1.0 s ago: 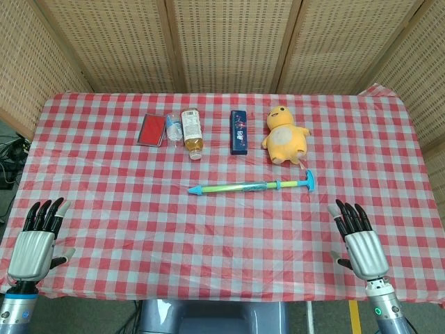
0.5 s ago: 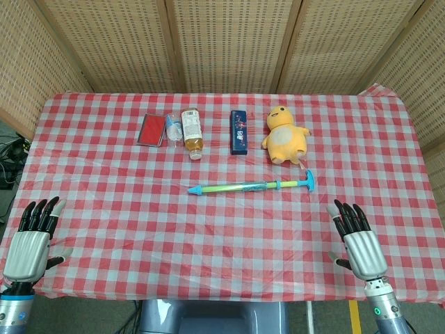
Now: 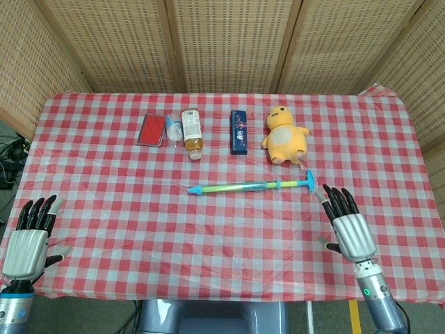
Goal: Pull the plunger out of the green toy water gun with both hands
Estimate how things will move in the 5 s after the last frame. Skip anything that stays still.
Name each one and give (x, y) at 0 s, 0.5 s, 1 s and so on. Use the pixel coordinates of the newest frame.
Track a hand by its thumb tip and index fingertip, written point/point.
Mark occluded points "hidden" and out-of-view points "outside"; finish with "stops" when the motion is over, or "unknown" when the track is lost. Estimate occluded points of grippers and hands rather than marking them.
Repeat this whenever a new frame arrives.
green and blue toy water gun: (252, 186) (252, 186) (252, 186) (253, 186) (253, 186) (249, 189) (249, 189) (250, 191) (251, 194) (241, 190) (232, 183)
left robot hand: (70, 247)/(62, 199) (63, 240)/(48, 192) (60, 239)/(47, 190) (61, 238)/(47, 190) (61, 238)/(47, 190) (62, 238)/(48, 190) (62, 238)/(48, 190) (63, 238)/(49, 190) (63, 239)/(49, 190) (66, 236)/(54, 186) (73, 228)/(61, 177)
right robot hand: (320, 238)/(315, 192) (303, 186)/(298, 156) (306, 183)/(303, 165) (308, 186)/(306, 172) (309, 188)/(307, 174) (304, 187)/(301, 173) (299, 188)/(296, 174) (299, 191)/(297, 177) (301, 197)/(300, 182) (295, 195)/(294, 181) (288, 191)/(288, 176)

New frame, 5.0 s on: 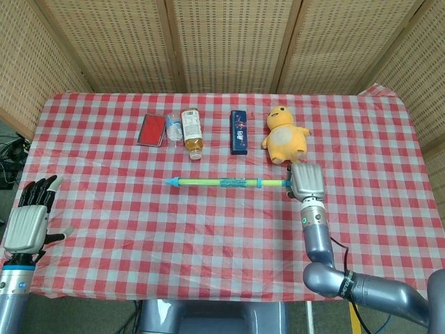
left robot hand: (73, 228)/(61, 177) (101, 198)/(99, 152) (136, 188)/(139, 149) (154, 191)/(158, 164) (165, 193)/(170, 171) (172, 195)/(175, 176) (173, 194)/(175, 178) (165, 193)/(165, 177) (152, 198)/(153, 181) (138, 198)/(140, 182) (133, 200)/(133, 184)
right robot hand: (288, 191)/(288, 176) (284, 190)/(283, 175) (284, 190)/(284, 175) (282, 191)/(282, 177) (281, 192)/(281, 178) (282, 193)/(281, 179) (286, 193)/(286, 179) (296, 191)/(296, 177) (311, 189)/(312, 175) (325, 186)/(326, 173) (331, 187)/(333, 173)

